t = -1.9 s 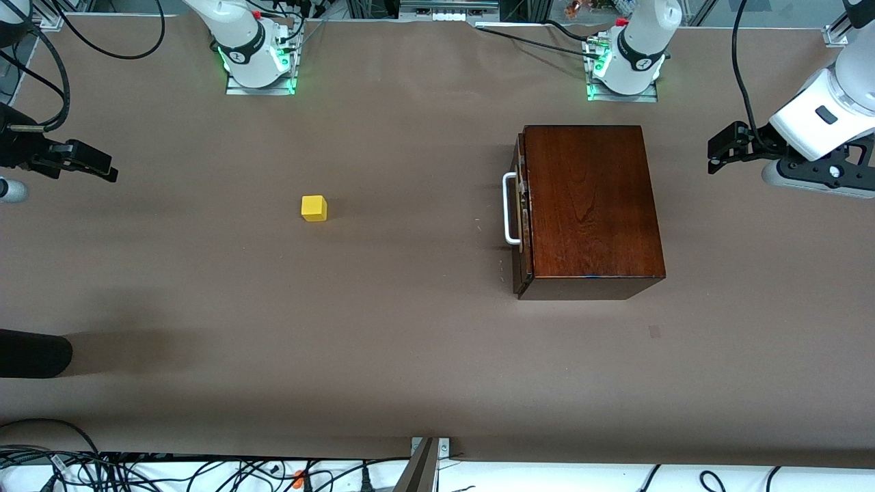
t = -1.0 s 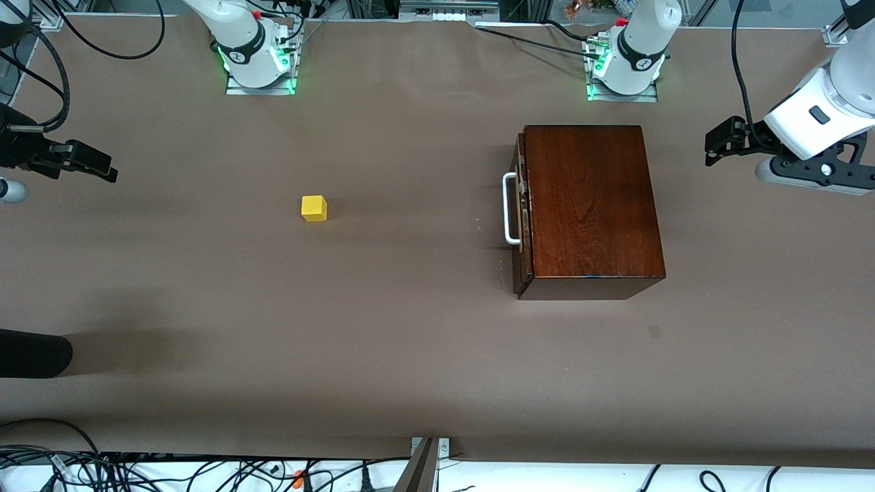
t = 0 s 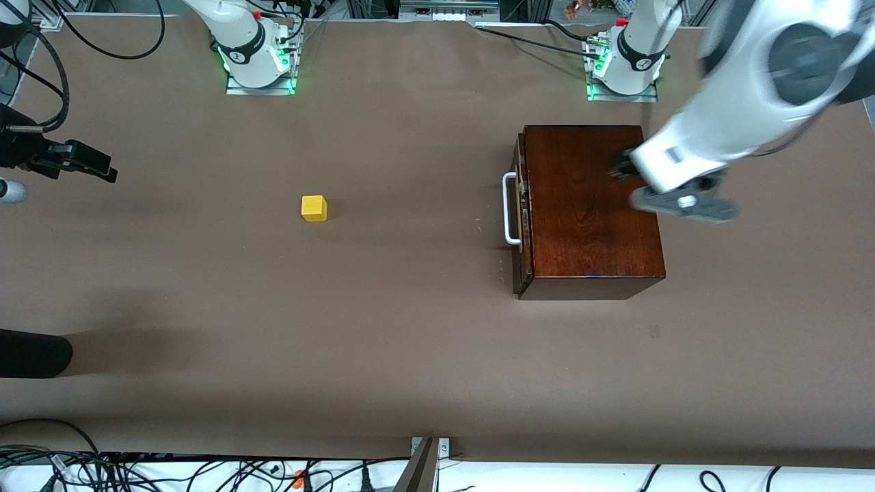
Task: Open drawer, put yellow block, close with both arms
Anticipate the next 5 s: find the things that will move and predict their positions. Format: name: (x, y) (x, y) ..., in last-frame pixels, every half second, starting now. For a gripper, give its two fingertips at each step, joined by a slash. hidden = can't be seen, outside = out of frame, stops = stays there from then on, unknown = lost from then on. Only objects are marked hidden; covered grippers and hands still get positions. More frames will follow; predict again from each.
wooden drawer with white handle: (571, 210) (571, 210) (571, 210) (571, 210) (571, 210) (571, 210) (571, 210) (565, 210) (548, 210) (541, 210) (540, 210)
robot's left gripper: (617, 178)/(668, 188) (494, 195)/(539, 198) (477, 195)/(517, 196) (478, 200)/(517, 200) (480, 204)/(518, 204) (475, 203)/(512, 201) (474, 204)/(510, 201) (464, 204)/(500, 202) (444, 203)/(481, 202) stops

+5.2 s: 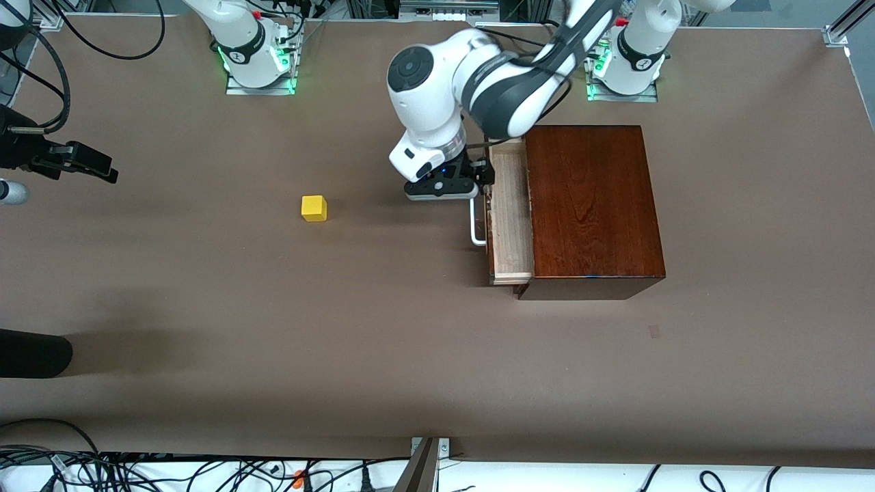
yellow block: (314, 208) (314, 208) (314, 208) (314, 208) (314, 208) (312, 209) (309, 212) (299, 210) (290, 189) (381, 163) (477, 157)
robot's left gripper: (441, 191)/(482, 190) (540, 196)/(591, 200) (656, 185)/(711, 196) (720, 181)/(774, 192) (714, 175)/(769, 186) stops
robot's right gripper: (61, 174)/(114, 178) (107, 167)/(159, 173) (238, 144)/(288, 148) (253, 173)/(297, 177) (278, 197)/(314, 199) (297, 210)/(330, 210) (302, 215)/(321, 215) (286, 216)/(307, 218) (264, 189)/(288, 198) (371, 157)/(387, 178) (469, 151)/(476, 175)

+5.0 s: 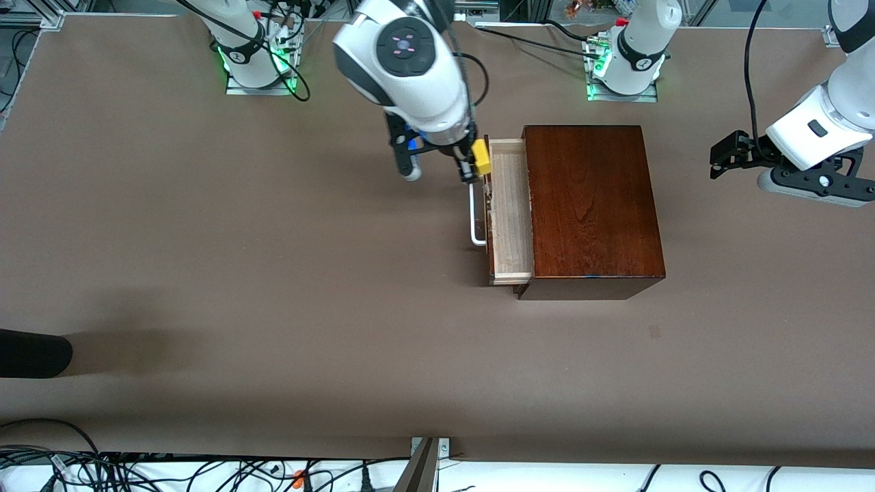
yellow block: (477, 157) (500, 170) (509, 180) (510, 189) stops
robot's left gripper: (714, 174)/(770, 184) (714, 174)/(770, 184) (714, 174)/(770, 184) (714, 174)/(770, 184) (714, 174)/(770, 184) (714, 174)/(770, 184) (697, 169)/(750, 185) (607, 153)/(653, 180) (485, 157)/(511, 194) (458, 177)/(460, 217) (455, 181)/(451, 217)
robot's right gripper: (469, 151)/(475, 175) (503, 161)/(507, 184) (501, 175)/(505, 197) (501, 173)/(505, 204) (496, 165)/(501, 204) (392, 169)/(410, 211) (269, 171)/(303, 204) (125, 162)/(174, 175) (51, 172)/(108, 169) (56, 165)/(112, 167) (53, 164)/(109, 167)

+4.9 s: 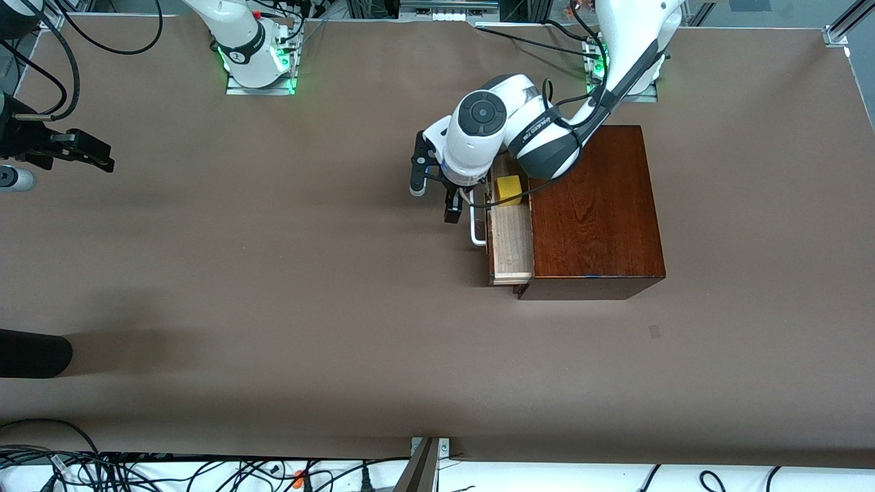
wooden drawer with white handle: (540, 210) (541, 210) (558, 210) (572, 210) stops
robot's left gripper: (453, 179)/(449, 216) (464, 186)/(458, 221) (482, 189)/(477, 224) (499, 193)/(496, 230) (504, 194)/(502, 232) (500, 163)/(516, 203) (589, 173)/(629, 205) (683, 181)/(737, 199) (723, 182)/(780, 186) stops
robot's right gripper: (53, 165)/(109, 167) (53, 164)/(109, 167) (53, 164)/(109, 167) (59, 166)/(115, 168) (92, 186)/(141, 185) (73, 173)/(126, 174) (66, 174)/(120, 176) (69, 177)/(123, 178) (67, 176)/(121, 178) (56, 175)/(111, 178) (55, 172)/(109, 175)

